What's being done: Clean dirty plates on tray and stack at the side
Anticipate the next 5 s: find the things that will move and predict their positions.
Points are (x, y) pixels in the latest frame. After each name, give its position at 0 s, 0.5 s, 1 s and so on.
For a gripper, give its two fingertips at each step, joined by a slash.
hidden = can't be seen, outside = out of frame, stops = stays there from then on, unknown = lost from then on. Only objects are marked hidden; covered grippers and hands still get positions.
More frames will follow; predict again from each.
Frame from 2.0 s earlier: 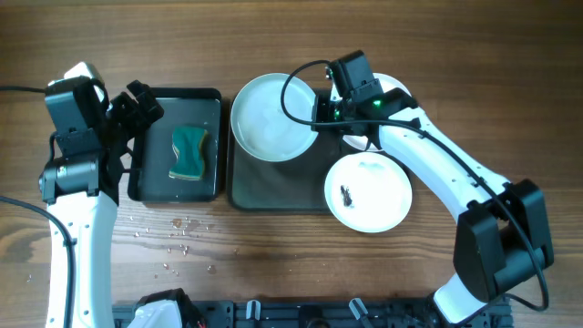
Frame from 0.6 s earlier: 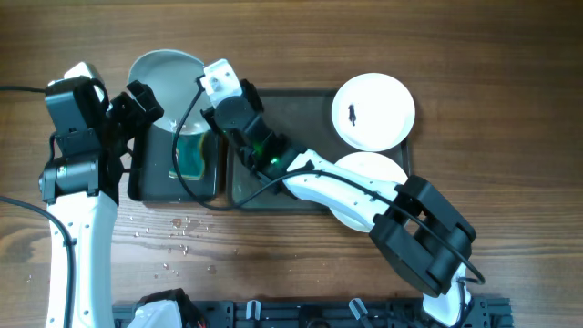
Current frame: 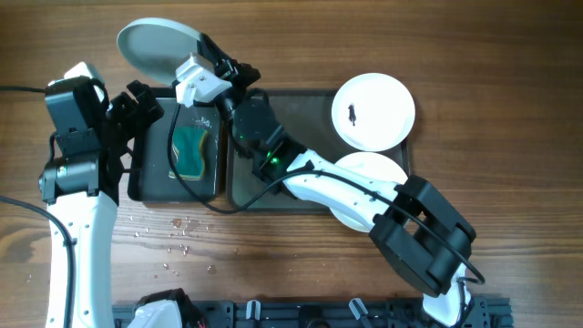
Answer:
wet white plate: (161, 52) (165, 50) (176, 56) (221, 76) (382, 58) (471, 93) (472, 109) (461, 115) stops
robot's right gripper: (201, 36)/(201, 36) (201, 28)/(202, 28) (223, 44)/(223, 43) (264, 55)/(264, 55) (440, 60)/(441, 60) (529, 113)/(529, 113) (521, 124)/(521, 124) (488, 123)/(506, 134) (434, 147)/(448, 152) (404, 148)/(414, 147) (406, 150)/(410, 150)

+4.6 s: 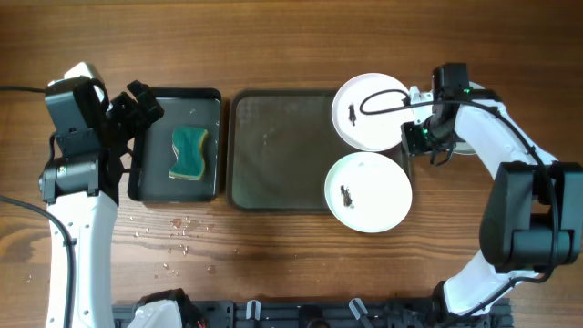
pinkish white plate: (373, 112) (373, 112) (373, 112) (370, 113) (369, 113) (368, 114) (367, 114) (364, 115) stops
robot's right gripper: (404, 149)/(414, 148) (406, 151)/(409, 150) (406, 150)/(406, 150) (403, 149)/(404, 149) (402, 151)/(403, 151) (402, 152)/(403, 152) (400, 152)/(401, 152) (393, 153)/(397, 153) (391, 141)/(407, 142) (403, 109)/(415, 108) (399, 107)/(407, 107)

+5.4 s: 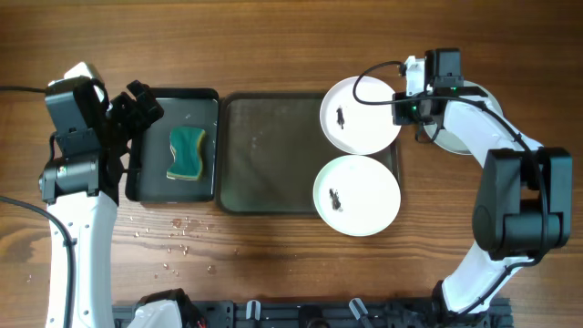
pinkish white plate: (361, 116) (341, 121) (321, 126) (302, 131) stops
robot's left gripper: (106, 116)/(147, 90) (106, 116)/(147, 90) (106, 116)/(147, 90) (106, 116)/(147, 90) (106, 116)/(147, 90) (107, 116)/(148, 89) (151, 162)/(183, 143) (157, 152)/(186, 140) (167, 151)/(196, 142) (172, 155)/(200, 149) (177, 159)/(200, 154)
robot's right gripper: (398, 109)/(399, 109) (348, 119)/(348, 119) (338, 128)/(339, 128) (331, 123)/(346, 121) (330, 119)/(345, 117) (322, 121)/(351, 116) stops

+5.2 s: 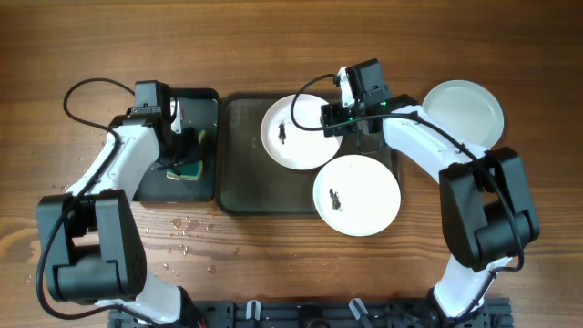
pinkish white plate: (302, 131) (302, 131) (302, 131) (302, 131) (302, 131) (302, 131) (302, 131) (299, 132) (294, 133) stops
green and yellow sponge: (186, 153) (186, 153) (179, 143) (162, 118) (155, 108) (157, 110) (159, 111) (159, 112) stops
robot's left gripper: (178, 158)/(198, 153) (180, 159)/(198, 155) (186, 158)/(189, 158) (165, 128)/(165, 128) (155, 116)/(155, 116) (159, 121)/(159, 121) (159, 122)/(160, 122) (160, 123)/(160, 123) (160, 123)/(160, 123) (160, 123)/(160, 123) (163, 126)/(163, 126)
robot's right gripper: (322, 121)/(351, 115) (322, 121)/(352, 115) (322, 121)/(352, 115) (321, 121)/(352, 115) (325, 120)/(348, 116) (334, 119)/(342, 118) (341, 124)/(345, 124) (339, 127)/(341, 127) (330, 134)/(330, 134) (325, 124)/(340, 128) (326, 127)/(334, 129)

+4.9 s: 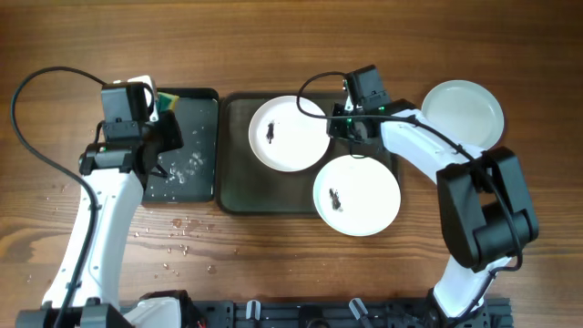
pinkish white plate: (290, 134) (290, 134) (287, 133) (287, 133) (287, 132) (282, 135) (271, 146) stops
green and yellow sponge: (162, 115) (164, 117) (164, 117) (164, 117) (161, 113) (164, 109) (181, 116) (191, 113) (240, 117) (245, 130) (251, 143)
robot's left gripper: (162, 125)/(162, 125) (163, 127)/(163, 127) (163, 127)/(163, 127) (163, 127)/(163, 127) (163, 126)/(163, 126) (157, 111)/(158, 111) (181, 123)/(181, 123) (182, 111)/(182, 111) (248, 123)/(248, 123) (254, 134)/(254, 134) (254, 143)/(254, 143)
robot's right gripper: (328, 126)/(337, 128) (325, 130)/(329, 131) (326, 129)/(327, 129) (324, 129)/(329, 130) (326, 130)/(326, 130) (321, 130)/(322, 130) (308, 144)/(308, 144) stops

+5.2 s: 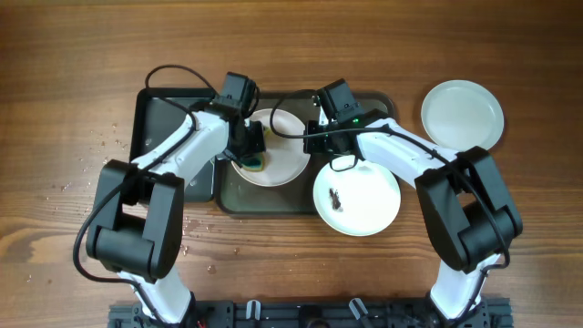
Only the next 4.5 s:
green and yellow sponge: (253, 149) (255, 149) (279, 150) (264, 134) (261, 132) (266, 138) (291, 128) (266, 117) (259, 125) (262, 120)
robot's left gripper: (252, 151)/(252, 151) (258, 154)/(258, 154) (285, 154)/(285, 154) (265, 126)/(265, 126) (255, 142)/(255, 142) (275, 140)/(275, 140) (295, 131)/(295, 131) (266, 122)/(266, 122) (262, 126)/(262, 126) (263, 130)/(263, 130)

